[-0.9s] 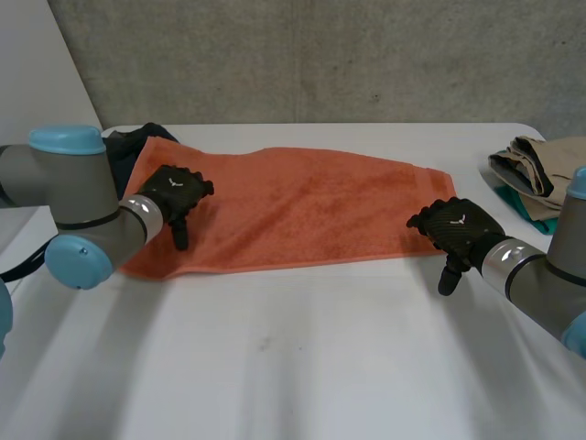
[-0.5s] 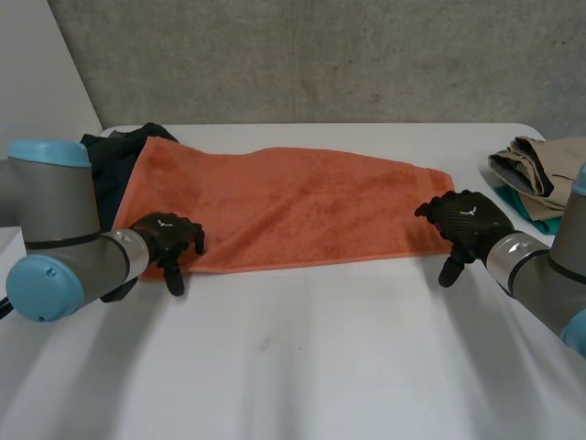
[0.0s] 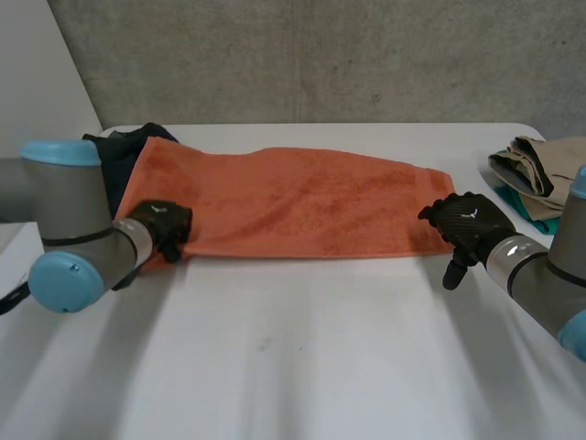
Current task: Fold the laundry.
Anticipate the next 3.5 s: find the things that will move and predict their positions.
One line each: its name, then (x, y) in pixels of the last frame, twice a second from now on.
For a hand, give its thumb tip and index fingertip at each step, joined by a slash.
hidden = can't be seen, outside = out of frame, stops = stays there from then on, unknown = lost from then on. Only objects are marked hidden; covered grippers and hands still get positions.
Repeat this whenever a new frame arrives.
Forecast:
orange towel: (277, 203) (286, 205) (270, 202) (322, 234) (343, 41) (317, 203) stops
left robot hand: (174, 259)/(185, 242) (180, 185)/(188, 166) (157, 129)/(155, 117) (174, 189)/(180, 177) outside (180, 250)/(186, 237) (167, 257)/(171, 243) (159, 260)/(162, 246)
right robot hand: (449, 286)/(420, 217) (411, 285)/(412, 220) (446, 214)/(451, 202) (509, 187)/(495, 171) outside (483, 257)/(470, 240) (501, 253)/(490, 238) (511, 251)/(503, 236)

